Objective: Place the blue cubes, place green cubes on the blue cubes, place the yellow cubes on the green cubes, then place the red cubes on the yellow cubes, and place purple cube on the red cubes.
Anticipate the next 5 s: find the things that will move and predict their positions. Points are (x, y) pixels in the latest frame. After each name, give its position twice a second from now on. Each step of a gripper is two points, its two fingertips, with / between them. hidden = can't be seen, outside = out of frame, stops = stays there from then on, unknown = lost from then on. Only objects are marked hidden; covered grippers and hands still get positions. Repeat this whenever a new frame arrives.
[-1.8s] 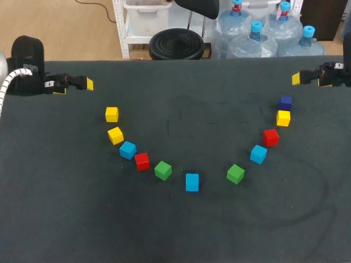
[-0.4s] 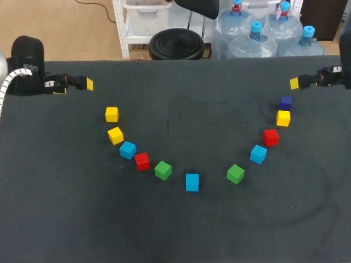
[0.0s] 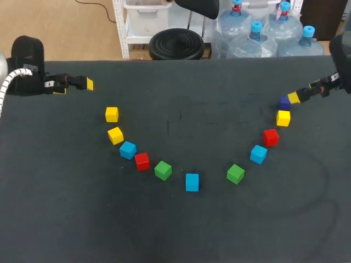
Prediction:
blue cube: (259, 155) (259, 155) (259, 155) (259, 155) (259, 155) (259, 154) (259, 154) (258, 154) (256, 151) (252, 143) (236, 141)
robot's right gripper: (292, 99)/(312, 89) (288, 122)/(302, 109) (280, 138)/(293, 119) (267, 150)/(280, 127) (260, 159)/(272, 136) (257, 164)/(269, 142) (256, 163)/(266, 143) (260, 158)/(264, 148) (259, 156)/(261, 148) (255, 146)/(255, 137) (240, 145)/(238, 135)

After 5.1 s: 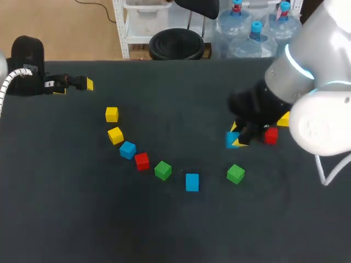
blue cube: (233, 140) (217, 133) (205, 131) (196, 129) (189, 129) (186, 129) (187, 129) stops
robot's right gripper: (237, 144)/(236, 135) (219, 136)/(218, 127) (205, 133)/(203, 125) (198, 132)/(197, 123) (190, 132)/(190, 123) (187, 132)/(187, 123) (190, 132)/(189, 124) (190, 132)/(189, 124) (190, 136)/(189, 120) (191, 133)/(192, 111) (201, 121)/(208, 100)

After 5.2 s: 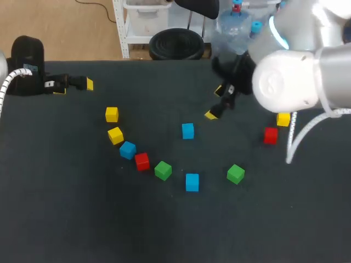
robot's right gripper: (209, 117)/(217, 96) (232, 111)/(244, 90) (247, 120)/(260, 98) (247, 147)/(254, 120) (240, 167)/(242, 137) (229, 182)/(229, 152) (218, 191)/(217, 161) (207, 188)/(207, 160) stops

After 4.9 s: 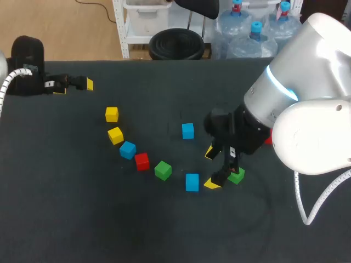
blue cube: (192, 182) (192, 182) (192, 182) (192, 182) (192, 182) (192, 181) (193, 178) (199, 164) (204, 146) (205, 138) (207, 134)
robot's right gripper: (208, 185)/(209, 158) (208, 185)/(209, 158) (208, 184)/(208, 156) (200, 186)/(200, 158) (197, 194)/(196, 165) (194, 193)/(194, 169) (194, 186)/(194, 176) (200, 172)/(200, 162) (206, 149)/(204, 140) (208, 141)/(206, 132) (210, 138)/(208, 129)

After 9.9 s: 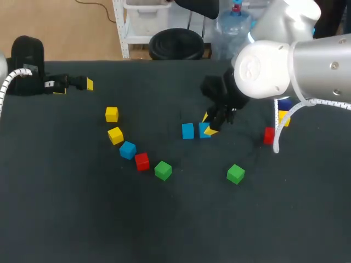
robot's left gripper: (64, 90)/(90, 87) (64, 90)/(90, 87) (64, 90)/(90, 87) (64, 90)/(90, 87) (64, 90)/(90, 87) (64, 90)/(90, 87) (64, 90)/(90, 87) (64, 87)/(90, 86) (66, 91)/(88, 102) (73, 90)/(85, 112) (81, 85)/(89, 108)
robot's right gripper: (207, 133)/(206, 125) (208, 138)/(204, 118) (211, 136)/(207, 114) (219, 134)/(218, 111) (240, 136)/(238, 114) (264, 136)/(265, 114) (276, 142)/(281, 120) stops

